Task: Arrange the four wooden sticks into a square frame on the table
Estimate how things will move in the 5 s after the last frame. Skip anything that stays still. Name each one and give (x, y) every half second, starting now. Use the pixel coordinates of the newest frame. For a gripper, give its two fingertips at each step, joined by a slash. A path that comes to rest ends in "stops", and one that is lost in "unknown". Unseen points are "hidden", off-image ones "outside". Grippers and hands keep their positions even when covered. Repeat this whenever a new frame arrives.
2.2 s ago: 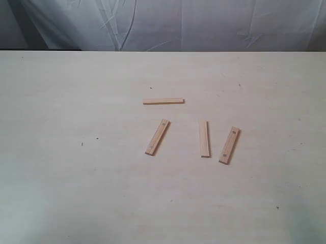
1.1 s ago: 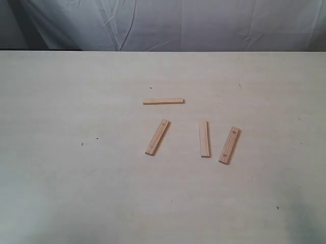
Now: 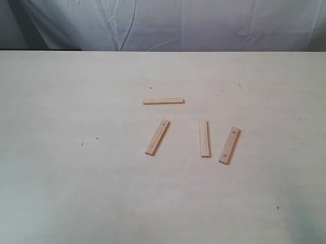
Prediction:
wooden stick with two dark dots: (157, 137) (157, 137) (157, 137) (157, 137) (158, 138) (159, 139) (159, 140) (171, 170) (177, 191) (178, 194) (178, 194)
robot's left gripper: outside outside outside (90, 72)/(90, 72) (152, 104)/(152, 104) (154, 127)/(154, 127) (160, 135)/(160, 135) (167, 165)/(167, 165) (167, 177)/(167, 177) (127, 99)/(127, 99) (21, 94)/(21, 95)

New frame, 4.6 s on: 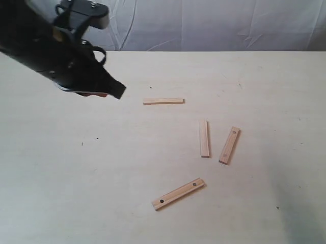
plain wooden stick: (204, 139) (204, 139) (204, 139) (204, 139) (204, 139) (204, 139) (204, 139) (205, 139) (188, 126) (151, 107) (149, 107)
robot's left gripper: (107, 93)/(107, 93) (26, 97)/(27, 97) (24, 94)/(24, 94) outside outside outside outside outside stops
robot's right gripper: outside outside outside (268, 86)/(268, 86) (221, 120)/(221, 120) (214, 134)/(225, 133) (195, 120)/(211, 120) (197, 138)/(213, 137) (200, 136)/(209, 136) (145, 104)/(154, 105) (145, 107)/(154, 108)

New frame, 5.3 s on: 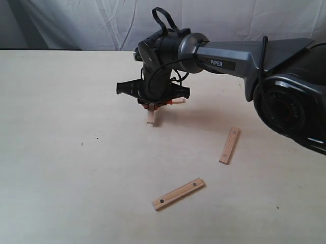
wooden stick with two dark dots: (229, 145) (229, 145) (229, 145) (229, 145) (229, 145) (229, 145) (229, 140) (215, 139) (196, 143) stops
robot's right gripper: (147, 106)/(157, 106) (142, 102)/(156, 103) (182, 110)/(196, 111) (220, 132)/(235, 136) (224, 137)/(239, 142) (224, 143)/(239, 149) (229, 147)/(233, 148) (195, 136)/(199, 138) (192, 145)/(195, 146) (187, 141)/(202, 145) (175, 136)/(191, 138)

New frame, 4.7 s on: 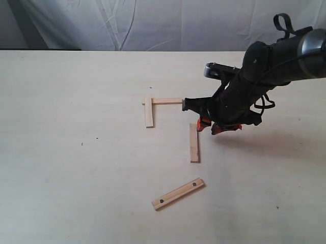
robot's right gripper: (196, 130)/(212, 133) (181, 140)/(197, 141) (183, 143)/(199, 144) (186, 138)/(202, 138) (179, 138)/(195, 139) (180, 139)/(196, 139) (185, 142)/(201, 142) (181, 134)/(197, 134) (180, 138)/(196, 138) (185, 142)/(194, 142) (186, 146)/(189, 146)

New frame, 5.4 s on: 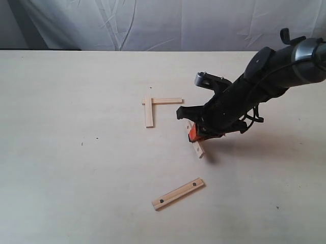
wooden stick with two dark dots: (195, 139) (195, 144) (204, 141) (212, 138) (214, 137) (218, 137) (220, 138) (220, 138) (220, 138) (205, 108) (182, 106)
robot's right gripper: (188, 141)/(192, 141) (188, 145)/(198, 147) (197, 141)/(208, 143) (210, 137)/(213, 138) (214, 137)/(217, 138) (217, 138)/(224, 139) (213, 126)/(226, 129) (211, 126)/(226, 127) (211, 133)/(226, 134) (210, 116)/(219, 115) (175, 105)/(183, 105)

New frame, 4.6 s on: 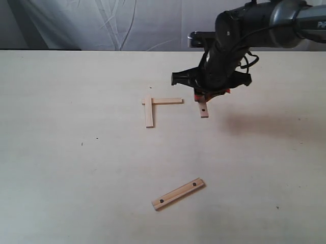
wooden stick with two dark dots: (178, 194) (178, 194) (178, 194) (178, 194) (178, 194) (178, 194) (178, 194) (178, 194) (178, 194) (178, 194) (169, 160)
wooden stick with two dark dots: (202, 101) (177, 107) (175, 108) (175, 109) (176, 110) (176, 110) (176, 110) (176, 110) (176, 110) (176, 110) hidden
robot's right gripper: (196, 100)/(205, 100) (173, 106)/(181, 107) (170, 107)/(178, 108) (168, 103)/(183, 104) (175, 121)/(178, 121) (175, 160)/(176, 157) (172, 185)/(171, 180) (166, 175)/(165, 169) (175, 191)/(171, 169) (184, 202)/(175, 182) (181, 193)/(176, 183)

